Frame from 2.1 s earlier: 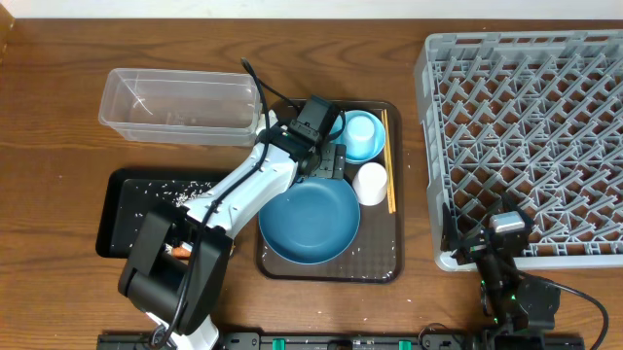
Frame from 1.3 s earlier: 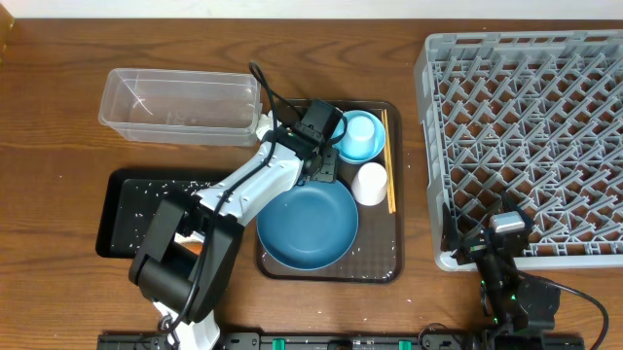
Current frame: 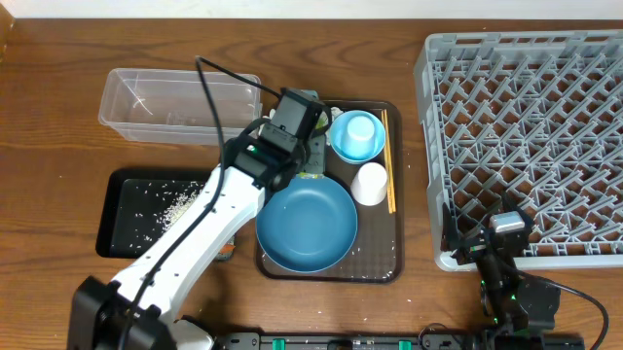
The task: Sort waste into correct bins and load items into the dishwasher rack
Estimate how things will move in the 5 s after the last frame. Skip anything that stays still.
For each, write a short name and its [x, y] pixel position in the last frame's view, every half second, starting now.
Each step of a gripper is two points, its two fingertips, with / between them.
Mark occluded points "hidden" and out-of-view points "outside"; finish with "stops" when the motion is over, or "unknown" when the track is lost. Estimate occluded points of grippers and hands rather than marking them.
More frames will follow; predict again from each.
yellow and silver wrapper: [313, 148] [267, 119] [224, 104] [224, 111] stops
crumpled white napkin: [274, 132] hidden [274, 132] [274, 132] [274, 132] [274, 132] [274, 132] [278, 132] [284, 131] [289, 130] [295, 109]
robot's left gripper: [305, 142]/[306, 142] [241, 85]/[242, 84] [194, 89]/[218, 71] [236, 108]/[271, 89] [261, 138]/[302, 123] [252, 135]/[295, 122] [261, 145]/[300, 128] [267, 154]/[294, 141] [285, 155]/[289, 153] [286, 129]/[287, 128] [236, 90]/[237, 89]

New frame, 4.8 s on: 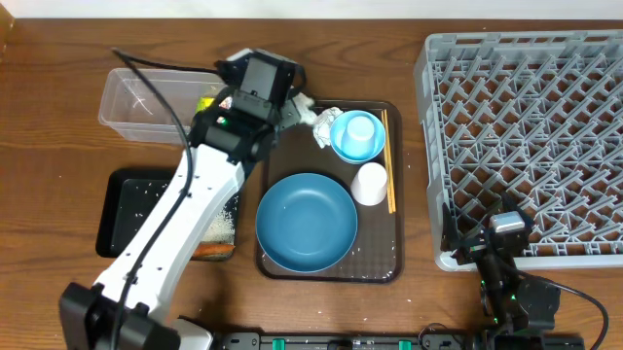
crumpled white napkin: [295, 109] hidden hidden [204, 118] stops
crumpled white napkin: [327, 126] [327, 126] [327, 126] [327, 126] [327, 126] [327, 126] [327, 126] [327, 126] [327, 126] [326, 127] [313, 101]
robot's left gripper: [265, 105]/[266, 104] [200, 84]/[207, 78] [210, 94]/[248, 73] [270, 123]/[314, 124] [284, 105]/[326, 110] [295, 118]/[334, 123] [293, 107]/[332, 106] [296, 120]/[328, 118] [296, 137]/[318, 136] [310, 137]/[312, 137] [306, 105]/[307, 105]

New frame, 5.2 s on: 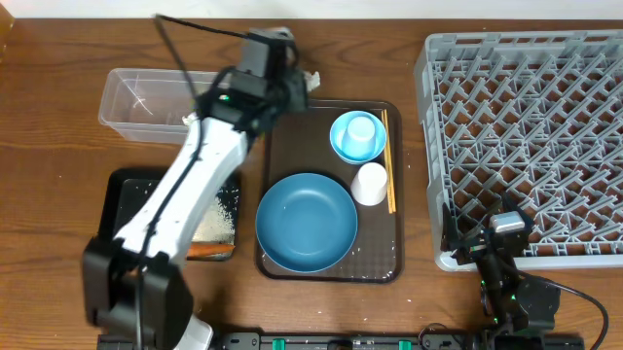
crumpled white napkin: [305, 84] hidden [173, 112] stops
robot's left gripper: [288, 81]/[289, 81] [195, 74]/[199, 72] [174, 98]/[208, 77] [80, 159]/[113, 115] [63, 175]/[93, 126] stops
robot's right gripper: [445, 204]/[498, 194] [445, 204]/[498, 194] [445, 204]/[498, 194] [445, 204]/[498, 194] [443, 205]/[497, 193] [402, 262]/[411, 230] [419, 215]/[433, 204] [376, 173]/[427, 164] [268, 234]/[309, 205] [260, 273]/[286, 249] [275, 268]/[282, 262]

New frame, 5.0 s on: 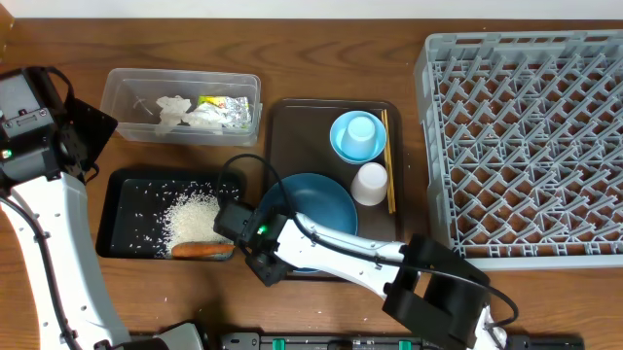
dark blue plate: [307, 223] [306, 214] [397, 89] [521, 45] [529, 35] [566, 35] [556, 33] [557, 48] [565, 67] [563, 98] [559, 107]
robot's right gripper: [275, 268]/[282, 262] [266, 241]/[266, 241] [374, 91]/[374, 91] [530, 38]/[530, 38] [532, 35]/[532, 35] [582, 39]/[582, 39] [560, 36]/[560, 36] [554, 45]/[554, 45] [579, 44]/[594, 72] outside [387, 66]/[441, 70]

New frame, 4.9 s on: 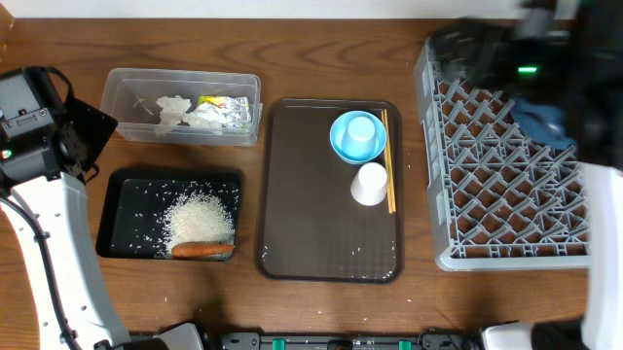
pale pink cup: [370, 184] [370, 184] [370, 184] [370, 184] [370, 184] [371, 184] [379, 174] [370, 179] stops
robot's right gripper: [419, 45]/[473, 51] [352, 142]/[404, 139] [344, 171]/[393, 162] [349, 189]/[395, 181] [355, 187]/[389, 181] [356, 177]/[386, 172] [364, 165]/[393, 161] [478, 105]/[512, 114] [391, 147]/[429, 143] [349, 179]/[390, 171] [346, 175]/[386, 170]

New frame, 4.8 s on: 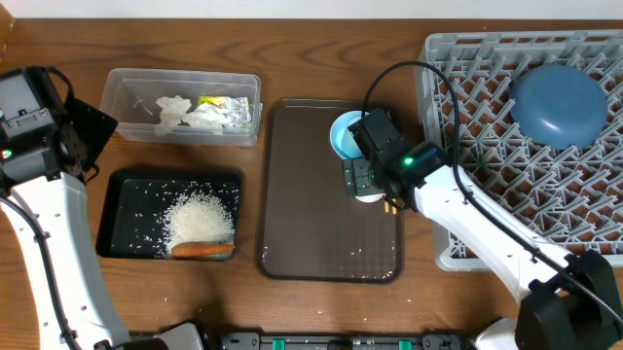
pale pink cup: [367, 181] [367, 181] [372, 176] [398, 138] [545, 117] [582, 138] [619, 158] [617, 169] [616, 179] stops
robot's right gripper: [352, 176]/[393, 170] [346, 177]/[384, 172] [358, 177]/[385, 174] [371, 140]/[400, 138] [554, 102]/[584, 117] outside outside outside outside [479, 84]/[517, 96] [357, 102]/[401, 98]

